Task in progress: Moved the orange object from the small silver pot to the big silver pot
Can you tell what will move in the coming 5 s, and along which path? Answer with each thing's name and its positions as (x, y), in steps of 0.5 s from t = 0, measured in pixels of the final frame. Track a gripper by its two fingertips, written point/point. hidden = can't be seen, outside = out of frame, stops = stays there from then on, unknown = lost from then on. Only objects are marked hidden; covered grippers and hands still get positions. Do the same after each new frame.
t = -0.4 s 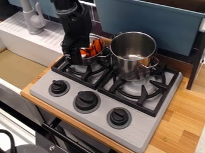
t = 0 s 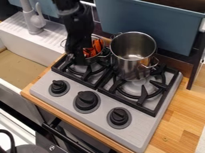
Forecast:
orange striped plush toy: (90, 50) (90, 50) (90, 50) (90, 50) (90, 49) (90, 49) (90, 47) (89, 42) (99, 28) (112, 12) (130, 33)
black robot gripper: (79, 64)/(83, 54) (81, 61)/(81, 52) (83, 58)/(80, 49) (86, 55)/(78, 46) (87, 53)/(80, 46) (89, 53)/(83, 46) (89, 50)/(84, 44) (88, 46)/(83, 40) (98, 31)/(93, 26) (111, 14)/(107, 9) (130, 35)/(125, 29)

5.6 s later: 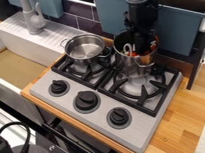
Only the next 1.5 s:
orange striped plush toy: (142, 50) (141, 55) (139, 57) (136, 59)
black robot gripper: (143, 54)/(138, 48) (144, 60)/(138, 53) (138, 58)/(129, 51) (132, 55)/(121, 48)

